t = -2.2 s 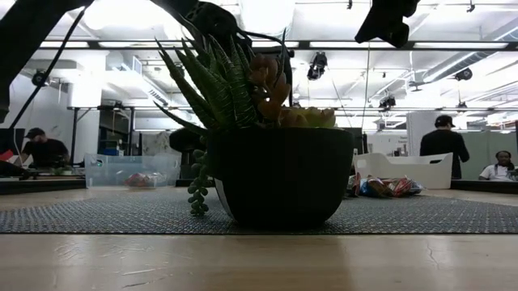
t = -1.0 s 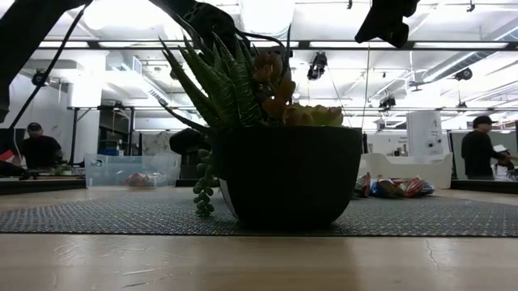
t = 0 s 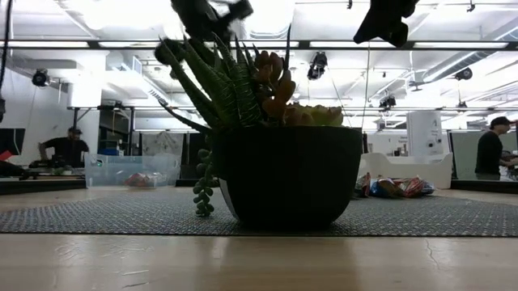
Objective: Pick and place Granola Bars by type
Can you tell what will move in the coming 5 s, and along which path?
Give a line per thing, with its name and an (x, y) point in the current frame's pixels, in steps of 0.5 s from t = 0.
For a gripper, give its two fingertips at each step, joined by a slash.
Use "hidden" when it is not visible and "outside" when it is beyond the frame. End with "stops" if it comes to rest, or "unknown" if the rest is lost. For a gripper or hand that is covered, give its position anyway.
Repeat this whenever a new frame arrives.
blue and orange granola bar: hidden hidden hidden (152, 89) (146, 110) (141, 131) (137, 146) (135, 151) (132, 156) (129, 164) (125, 172)
robot's left gripper: (223, 74)/(228, 70) (184, 60)/(189, 58) (163, 77)/(168, 75) (147, 88)/(152, 87) (146, 114)/(150, 114) (142, 141)/(146, 141) (135, 152)/(140, 152) (130, 162)/(135, 162) (130, 162)/(134, 162) (130, 162)/(138, 163) (128, 162)/(140, 163)
robot's right gripper: (355, 42)/(355, 42) (353, 40)/(353, 40) (353, 40)/(353, 40) (353, 41)/(353, 41) (352, 44)/(352, 44) (353, 46)/(353, 46) (356, 57)/(356, 57) stops

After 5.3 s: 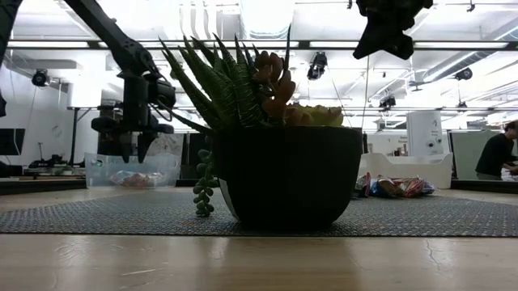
robot's left gripper: (127, 162)/(138, 163) (134, 151)/(134, 151) (168, 103)/(168, 103) (211, 44)/(211, 44) outside outside (255, 3)/(255, 3) (265, 55)/(265, 55) (259, 100)/(259, 100) (261, 111)/(261, 111) (267, 113)/(255, 113)

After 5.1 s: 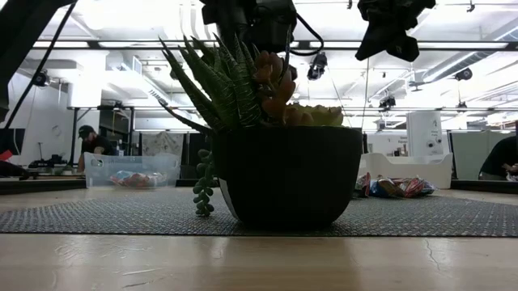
robot's left gripper: (267, 114)/(254, 113) (277, 116)/(261, 119) (266, 136)/(249, 139) (280, 139)/(263, 145) (275, 153)/(258, 159) (275, 154)/(260, 160) (297, 112)/(286, 117) (299, 28)/(291, 29) (303, 21)/(297, 21) (311, 38)/(307, 38) (316, 72)/(311, 72)
robot's right gripper: (358, 59)/(358, 59) (358, 59)/(358, 59) (358, 59)/(358, 59) (358, 59)/(358, 59) (358, 59)/(358, 59) (359, 60)/(359, 60) (359, 60)/(359, 60) (359, 30)/(359, 30) (366, 15)/(366, 15) (367, 13)/(367, 13) (371, 11)/(371, 11)

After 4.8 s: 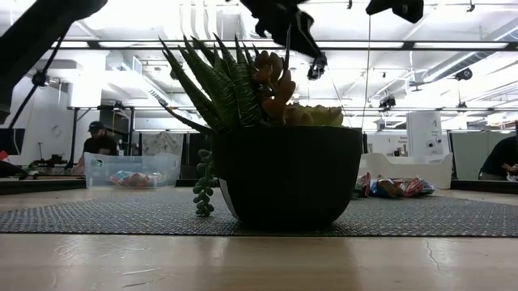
robot's left gripper: (316, 53)/(312, 52) (304, 101)/(296, 100) (283, 132)/(274, 130) (277, 159)/(265, 160) (280, 163)/(268, 164) (273, 176)/(261, 177) (279, 174)/(266, 176) (280, 179)/(268, 181) (280, 179)/(268, 181) (273, 180)/(270, 181) (274, 178)/(272, 178)
robot's right gripper: (368, 13)/(368, 13) (380, 13)/(380, 13) (383, 14)/(383, 14) (384, 15)/(384, 15) (387, 17)/(387, 17) stops

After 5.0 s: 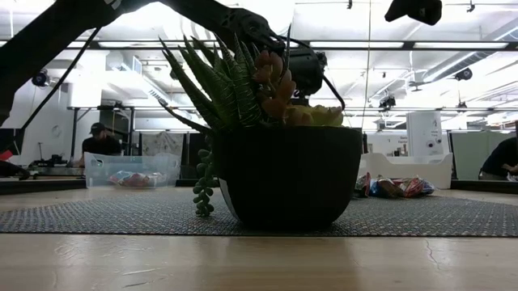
dark wrapped granola bar: hidden hidden hidden (329, 99) (341, 72) (350, 50) hidden hidden hidden hidden hidden
robot's left gripper: (274, 178)/(272, 178) (276, 173)/(273, 174) (292, 142)/(289, 142) (315, 92)/(314, 92) (320, 73)/(320, 74) (343, 42)/(344, 42) outside outside outside outside outside
robot's right gripper: (387, 20)/(387, 20) (387, 20)/(387, 20) (387, 20)/(387, 20) (386, 7)/(386, 7) outside outside outside outside outside outside outside

